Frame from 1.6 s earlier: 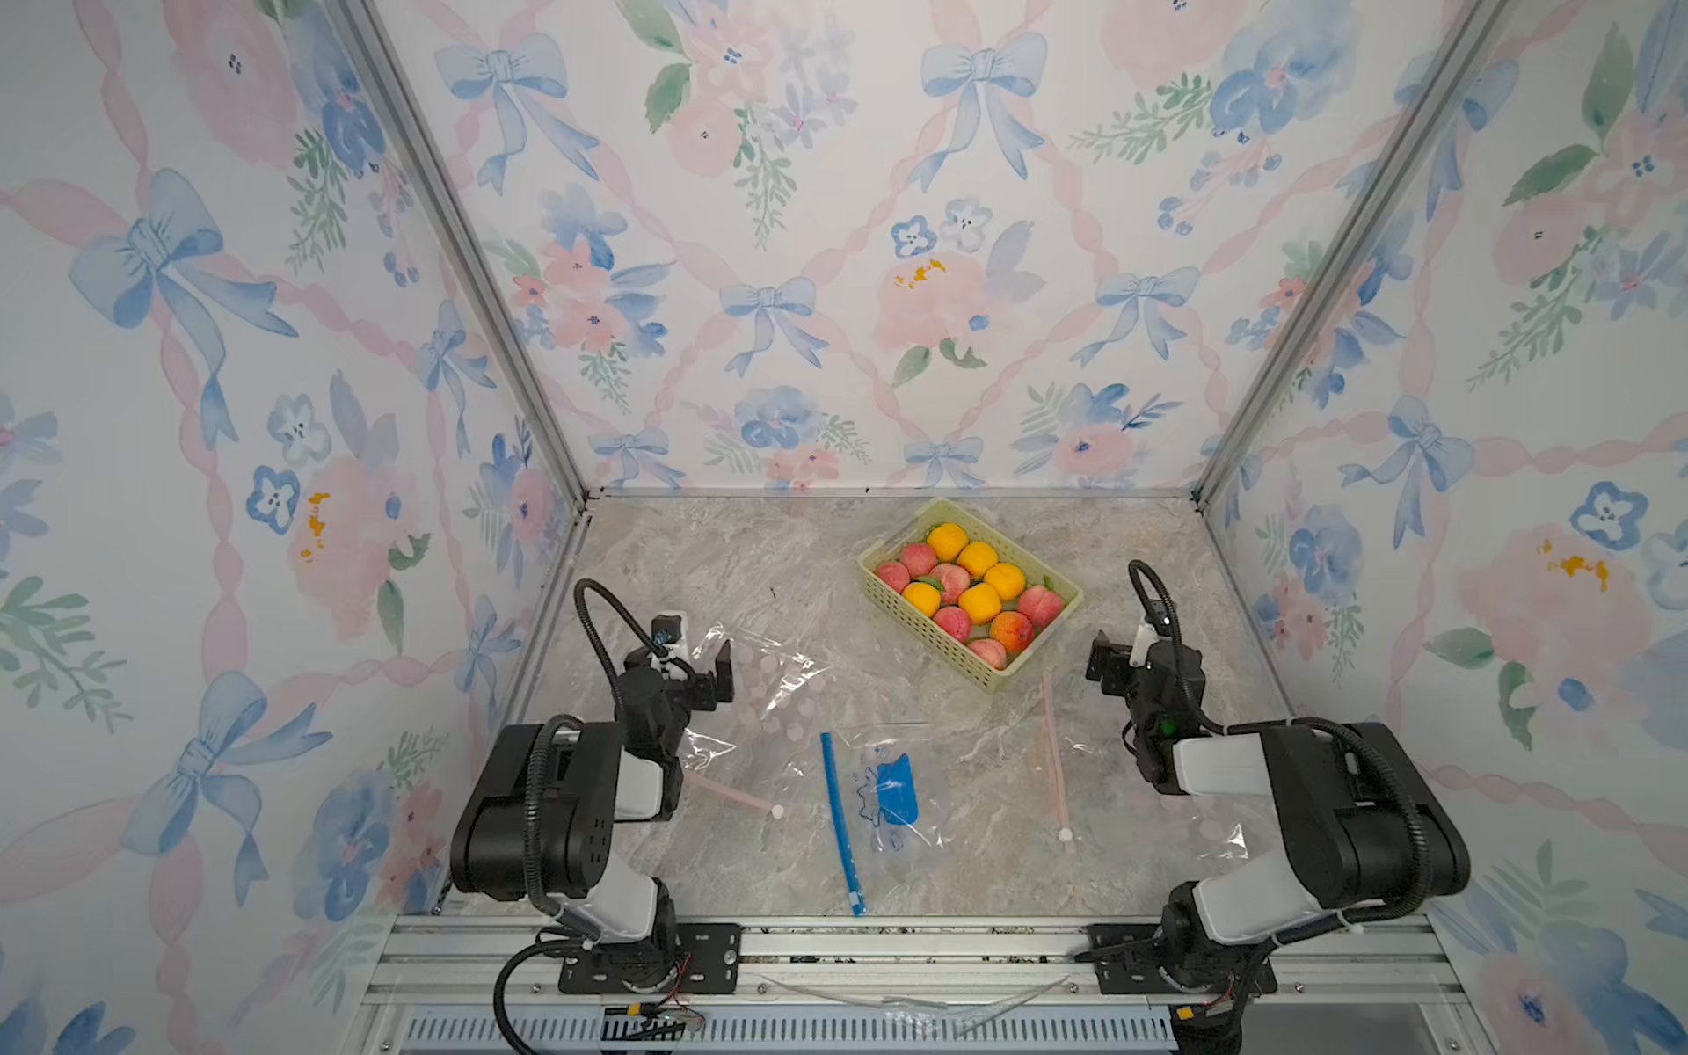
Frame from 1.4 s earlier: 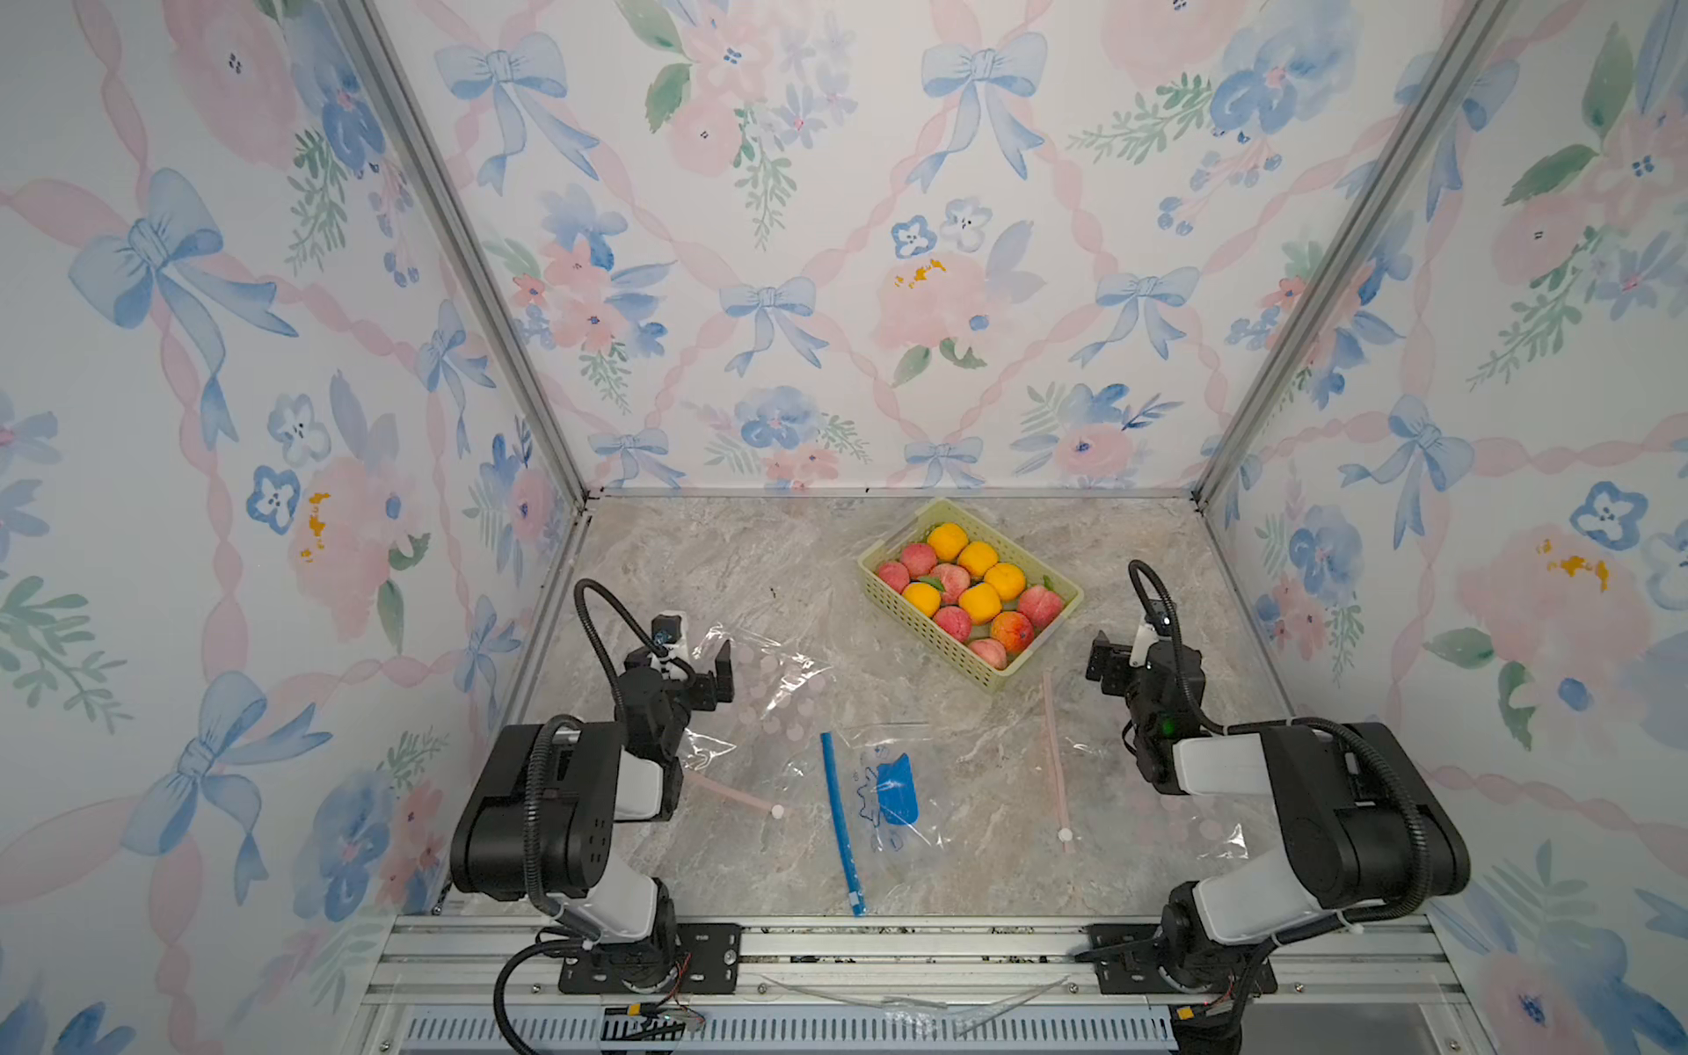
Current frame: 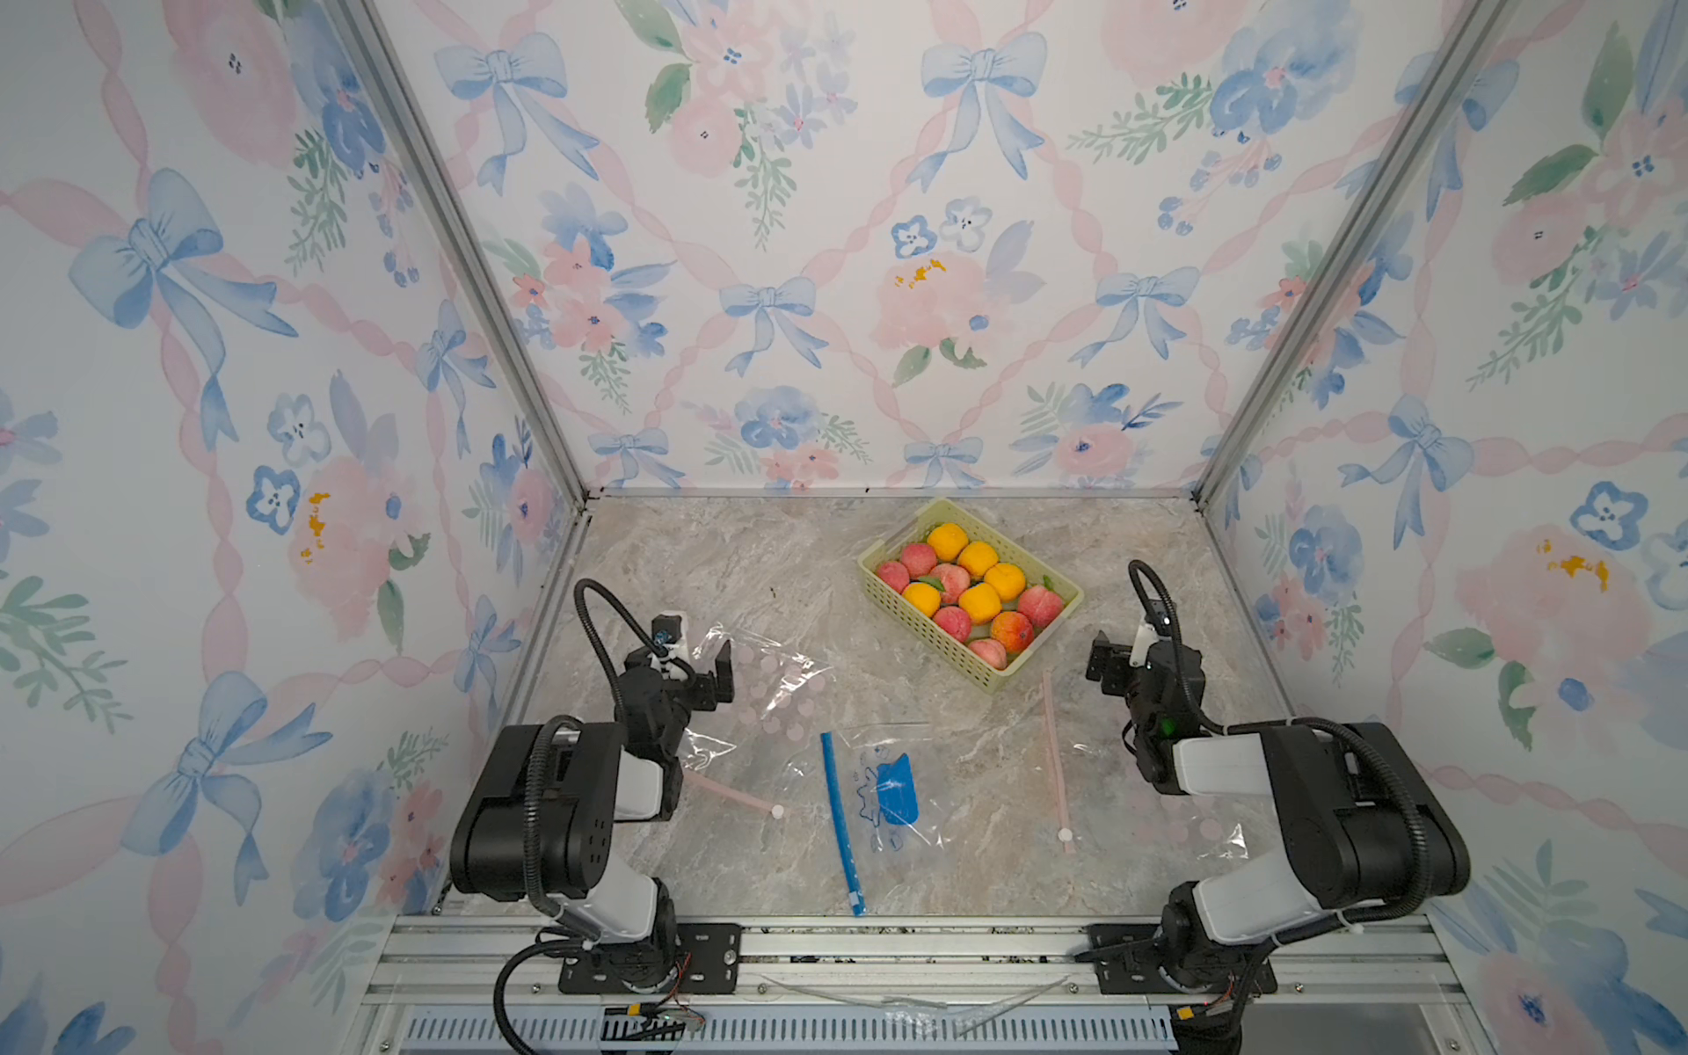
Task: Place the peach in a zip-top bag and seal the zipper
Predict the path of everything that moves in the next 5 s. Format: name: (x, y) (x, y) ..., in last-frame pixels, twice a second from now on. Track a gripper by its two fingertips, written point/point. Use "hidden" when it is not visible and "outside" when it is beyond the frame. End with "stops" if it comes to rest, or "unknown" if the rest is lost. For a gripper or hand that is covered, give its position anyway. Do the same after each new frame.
clear zip-top bag with pink zipper: (741, 717) (741, 717) (741, 717) (741, 716) (742, 708) (746, 702) (746, 701) (746, 695) (744, 681) (748, 652) (781, 617)
robot's left gripper: (669, 641)/(730, 646) (642, 621)/(708, 617) (623, 688)/(677, 650) (654, 760)/(701, 717) (677, 763)/(720, 721) (688, 743)/(721, 710) (675, 760)/(711, 716) (685, 744)/(715, 708) (712, 708)/(729, 692) (738, 658)/(739, 657) (747, 612)/(748, 612)
robot's right gripper: (1100, 635)/(1163, 643) (1122, 603)/(1191, 614) (1051, 599)/(1124, 593) (874, 653)/(926, 630) (810, 693)/(853, 673) (801, 690)/(838, 676) (795, 691)/(831, 679) (795, 692)/(829, 682) (793, 692)/(825, 682) (799, 696)/(831, 688) (816, 647)/(850, 642)

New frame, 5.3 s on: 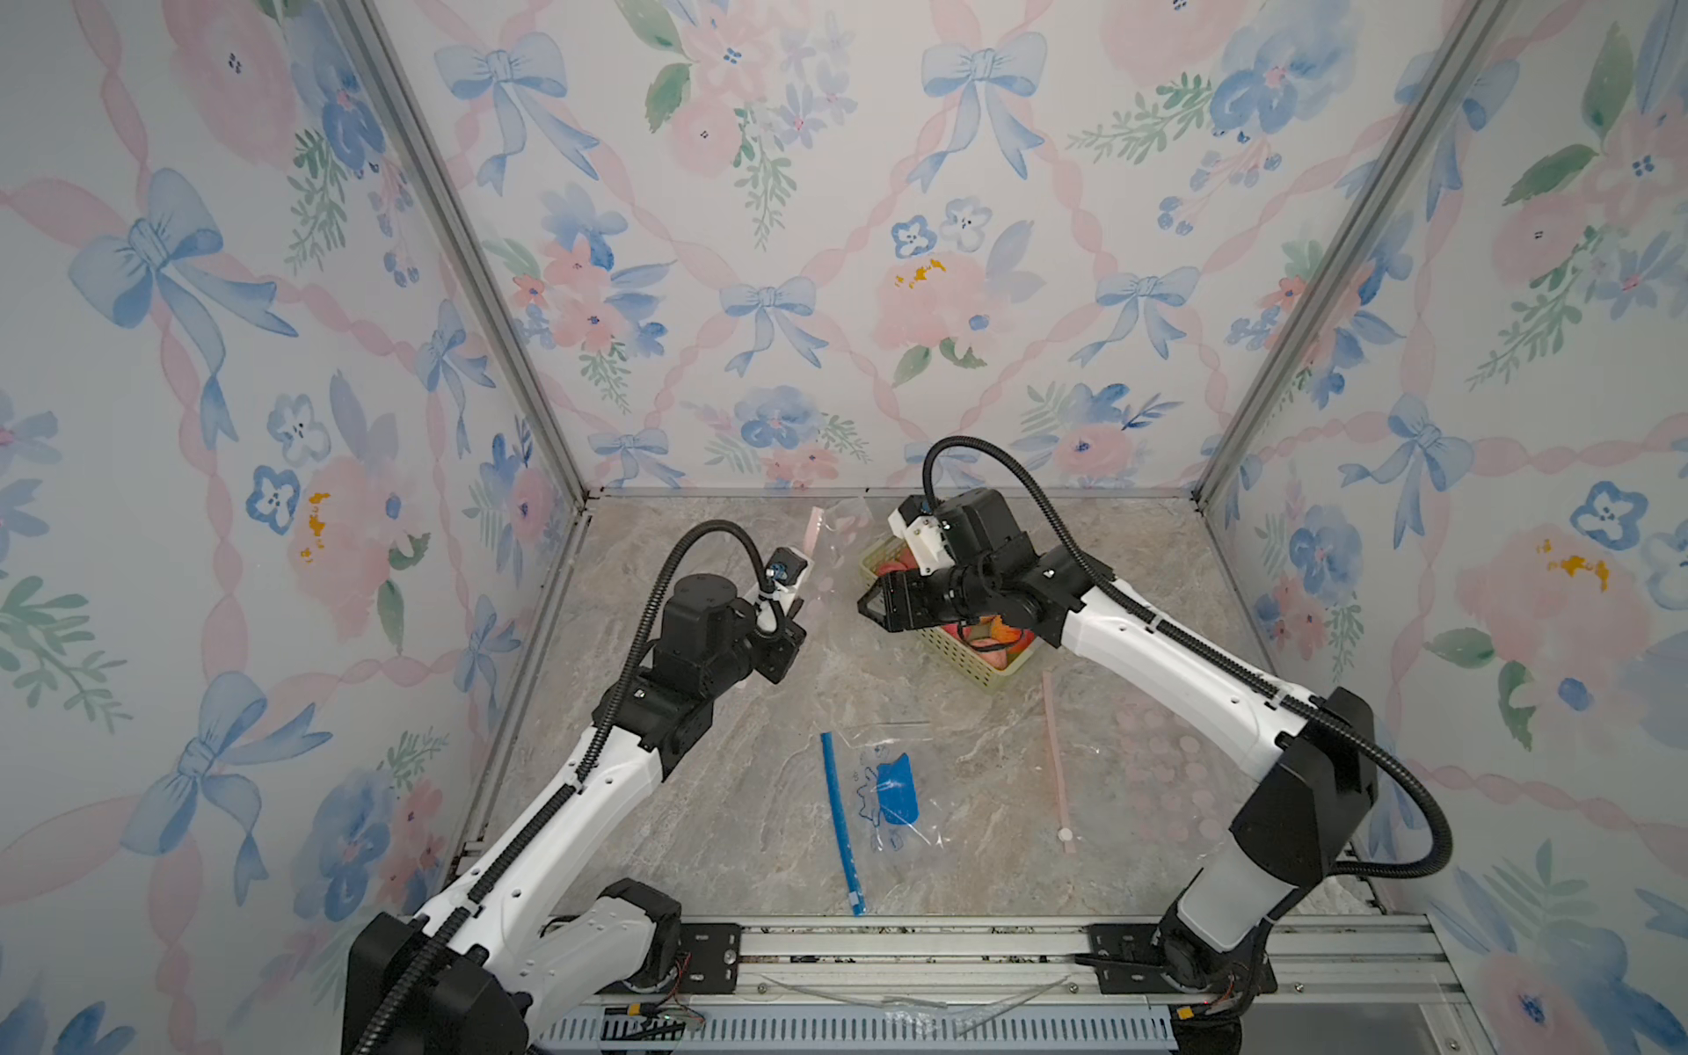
clear zip-top bag with pink zipper: (828, 607) (856, 635) (874, 659) (878, 673) (876, 670) (843, 681) (828, 679) (826, 678) (822, 682) (819, 687) (800, 663)
robot's left gripper: (799, 604)/(800, 604) (817, 612)/(818, 613) (827, 614)/(827, 615) (833, 618)/(834, 619) (806, 559)/(854, 631) (753, 632)/(803, 614) (775, 650)/(808, 620) (793, 650)/(815, 627) (794, 667)/(821, 639) (805, 657)/(817, 641) (797, 619)/(798, 618)
robot's right gripper: (861, 606)/(897, 601) (930, 572)/(970, 562) (868, 642)/(899, 612) (879, 658)/(891, 644) (895, 640)/(896, 639) (875, 658)/(876, 657) (864, 668)/(865, 667) (861, 669)/(862, 668) (860, 670)/(861, 669) (854, 677)/(855, 676) (837, 690)/(855, 667)

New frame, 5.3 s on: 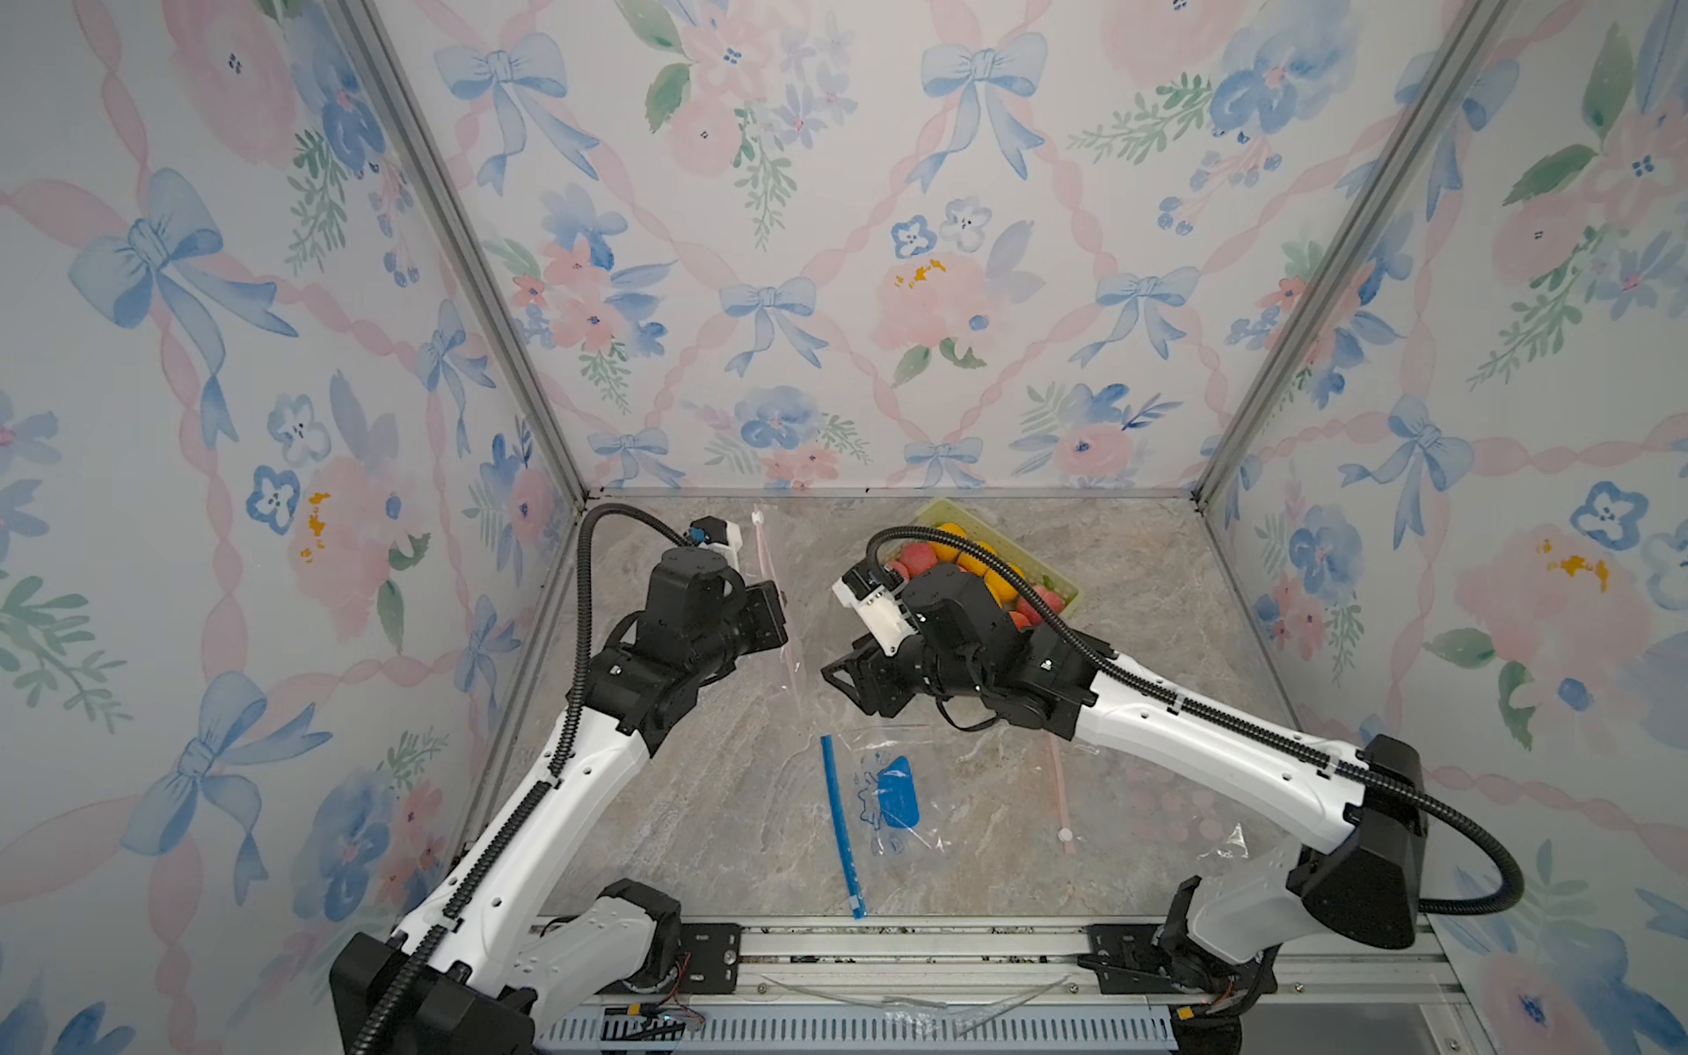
robot's left gripper: (783, 600)/(784, 599) (792, 637)/(793, 637) (816, 641)/(816, 641) (819, 641)/(820, 641) (816, 639)/(817, 639) (758, 630)/(759, 630) (767, 630)/(768, 631) (781, 633)/(782, 633) (749, 612)/(750, 612) (757, 635)/(798, 637) (771, 650)/(772, 650)
robot's right gripper: (825, 672)/(854, 647) (817, 645)/(853, 637) (814, 652)/(856, 645) (830, 659)/(873, 654) (816, 665)/(857, 662) (837, 659)/(875, 659) (803, 648)/(849, 640) (819, 609)/(857, 602) (844, 628)/(869, 623) (834, 631)/(835, 631) (835, 637)/(836, 637)

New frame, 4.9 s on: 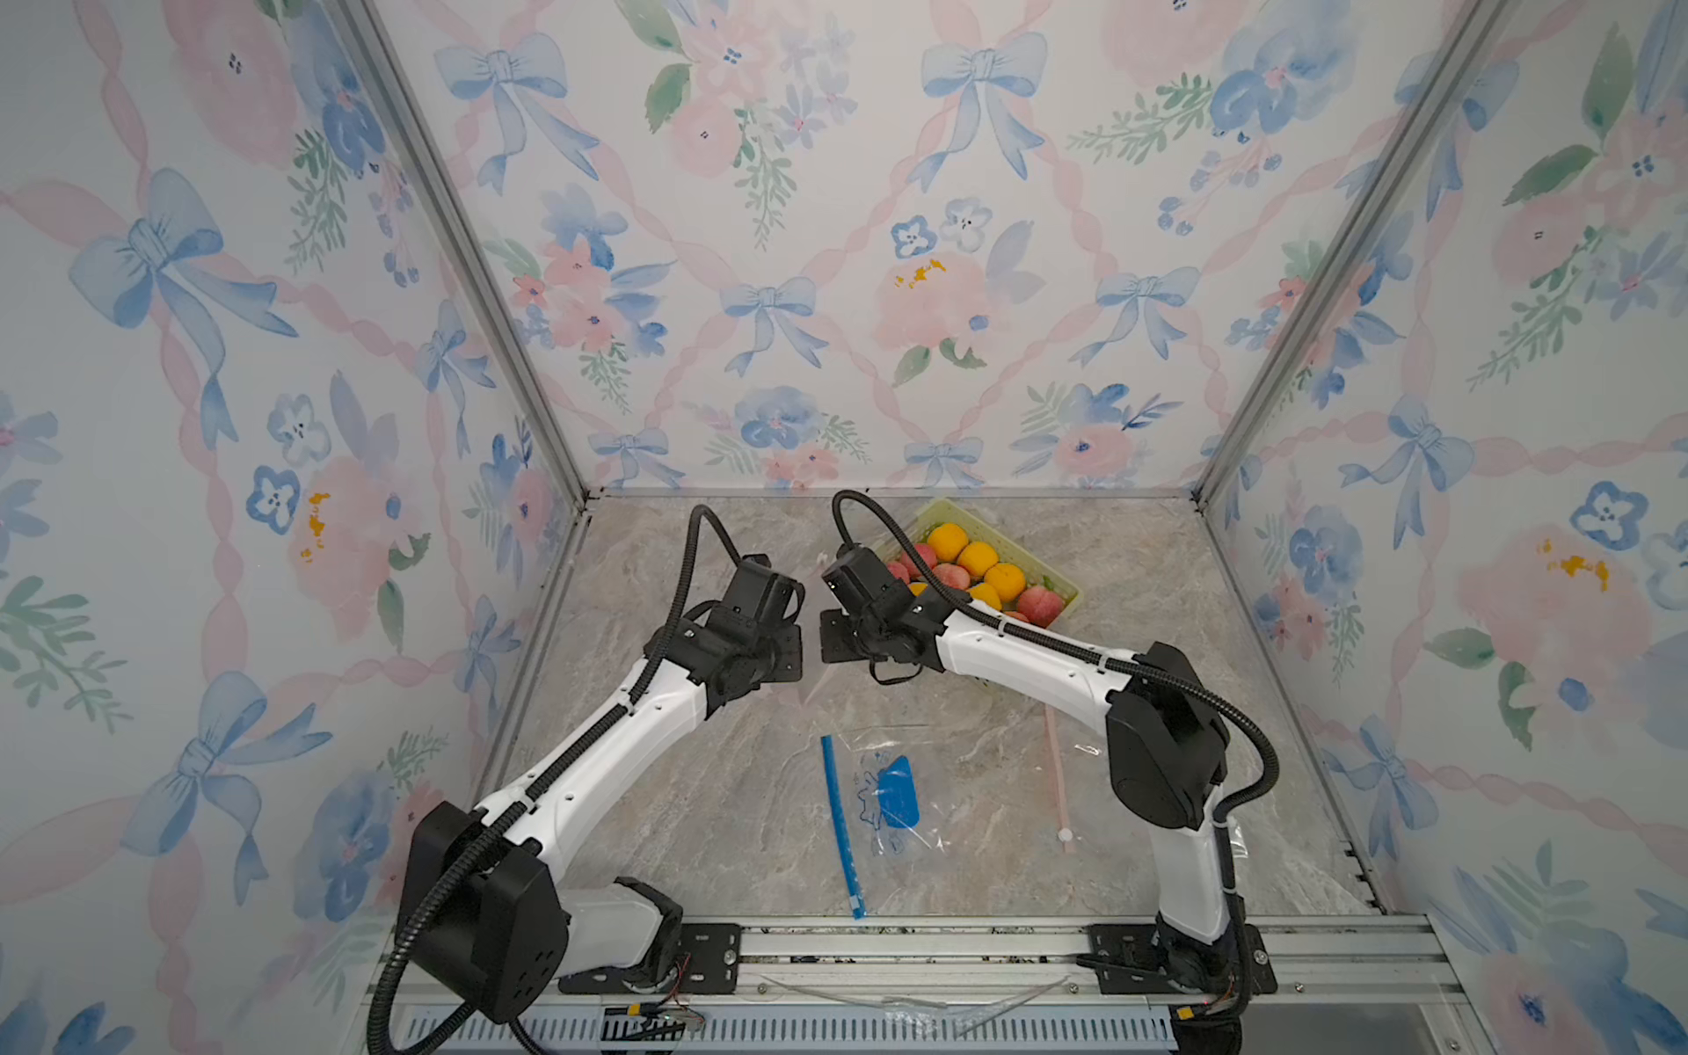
yellow peach: (920, 599) hidden hidden hidden (920, 599) (920, 599) (927, 601) (933, 603) (936, 580) (915, 572) (852, 617)
robot's left gripper: (772, 651)/(781, 651) (759, 629)/(760, 629) (761, 639)/(763, 639) (762, 640)/(763, 640) (764, 639)/(764, 639) (773, 637)/(774, 637) (778, 635)/(779, 635) (781, 634)/(782, 634) (799, 639)/(800, 639) (811, 635)/(812, 635) (820, 634)/(821, 633)
robot's right gripper: (833, 634)/(834, 634) (838, 638)/(845, 638) (805, 636)/(845, 633) (808, 606)/(851, 604) (916, 573)/(955, 579) (913, 593)/(951, 599) (904, 592)/(945, 599) (913, 598)/(944, 604) (925, 569)/(956, 574) (902, 571)/(932, 576) (833, 609)/(862, 609)

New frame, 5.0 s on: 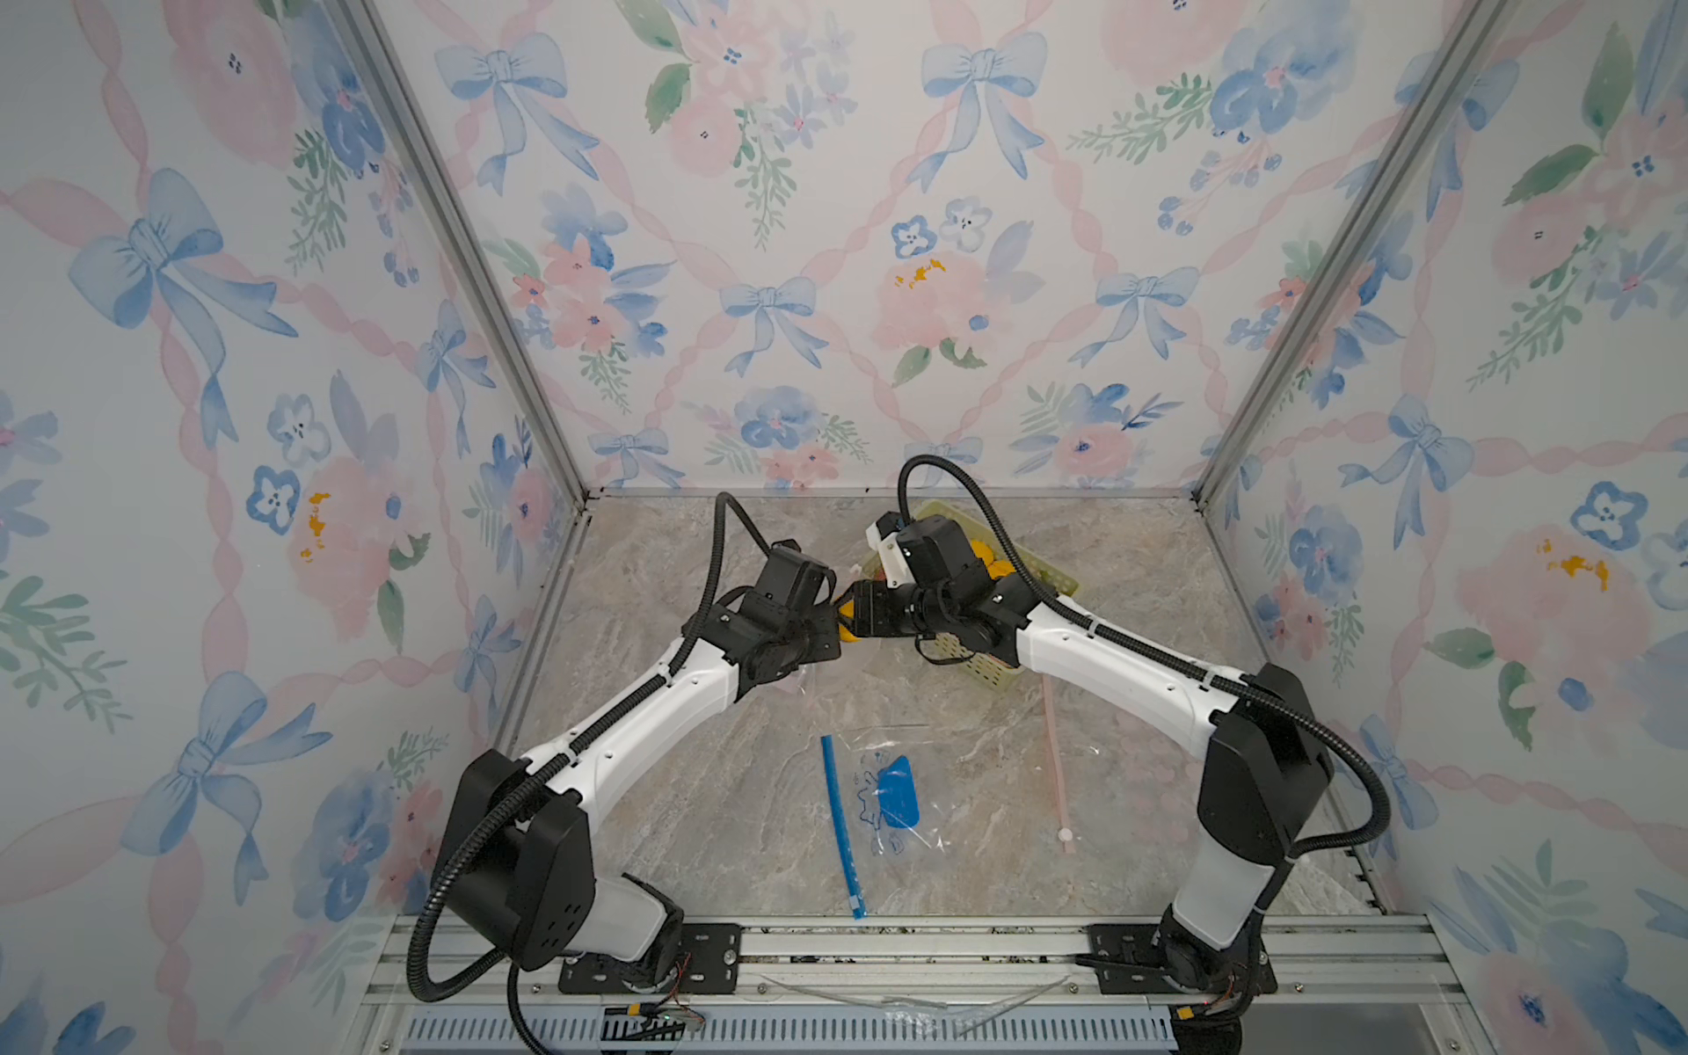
yellow peach: (852, 617) (824, 644) (797, 670) stops
yellow peach: hidden hidden hidden (979, 604) (979, 604) (979, 604) (980, 604) (971, 604) (922, 601) (873, 599) hidden
robot's right gripper: (833, 609)/(862, 609) (829, 617)/(872, 616) (891, 574)/(934, 577) (966, 604)/(1008, 609) (971, 600)/(1014, 600) (960, 597)/(1001, 594) (959, 603)/(1000, 598) (966, 599)/(1001, 595) (959, 568)/(995, 564) (861, 598)/(893, 591) (836, 633)/(871, 627)

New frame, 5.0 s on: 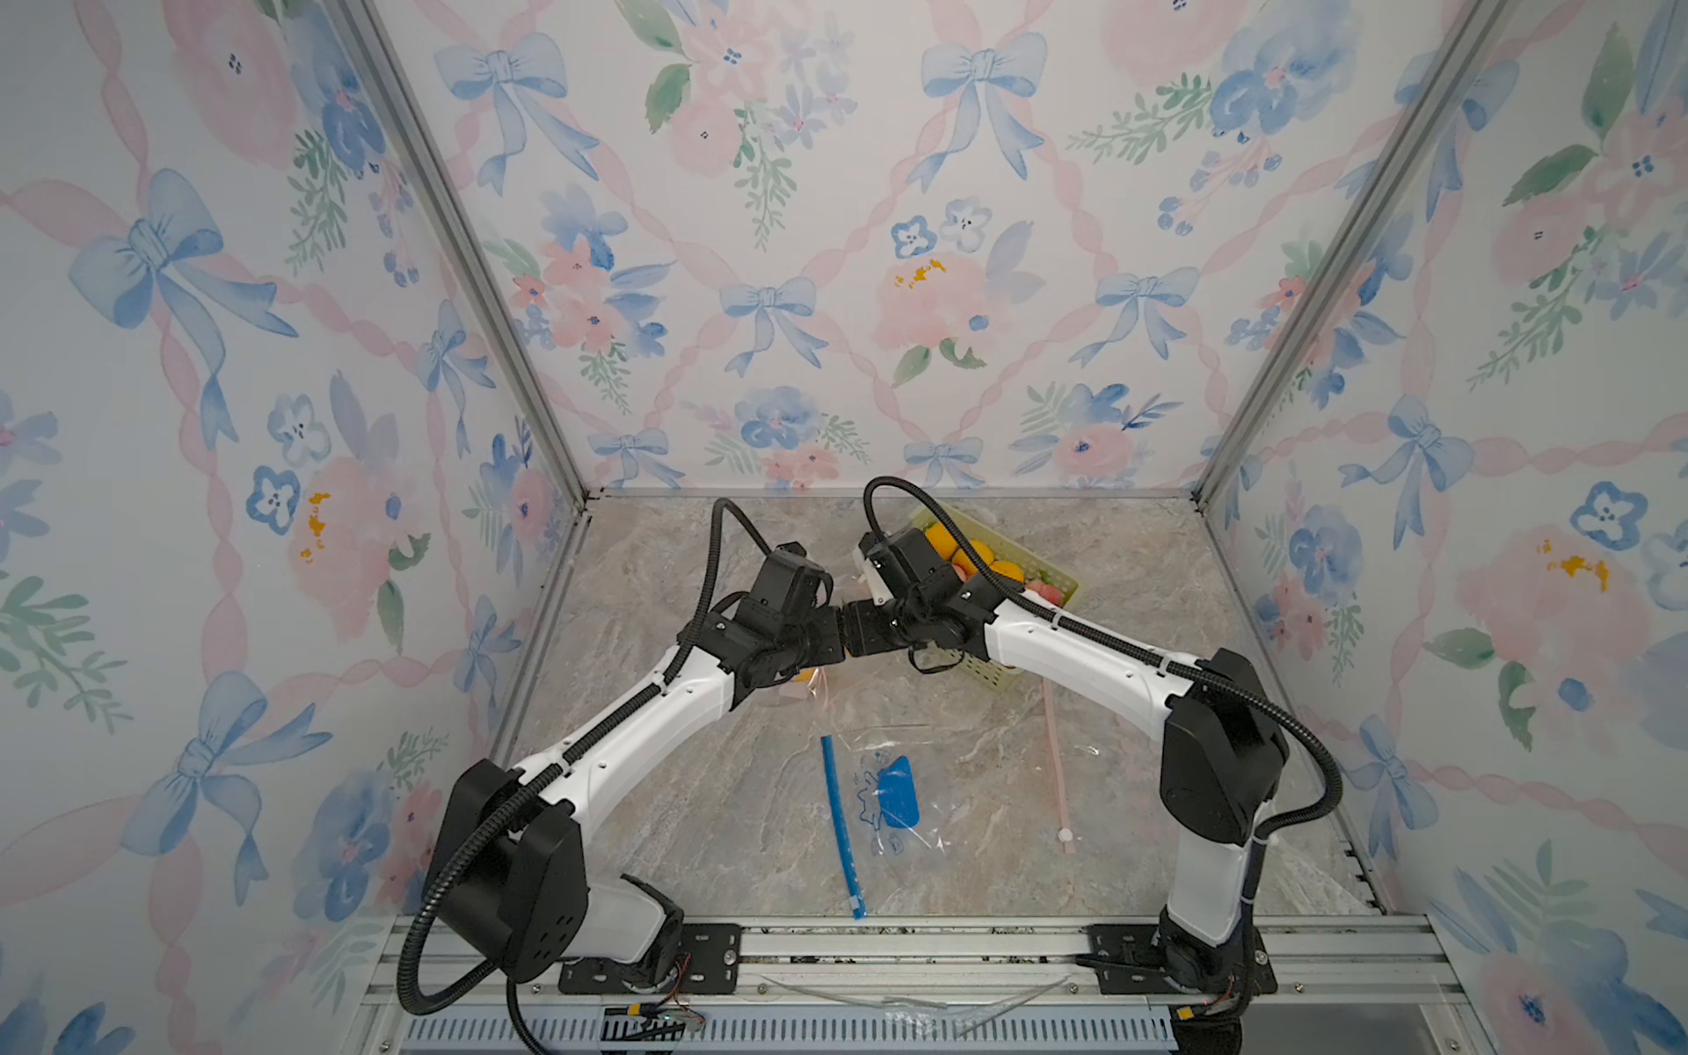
red-orange peach: hidden hidden (1021, 628) (1018, 630) (1018, 630) (1018, 630) (1016, 630) (1016, 620) (1001, 605) (927, 593) (870, 622)
robot's right gripper: (836, 633)/(871, 627) (837, 625)/(880, 617) (939, 590)/(981, 591) (1005, 618)/(1046, 619) (999, 614)/(1038, 610) (996, 623)/(1035, 616) (994, 623)/(1036, 615) (999, 624)/(1030, 617) (994, 591)/(1027, 587) (903, 589)/(932, 581) (853, 629)/(881, 621)

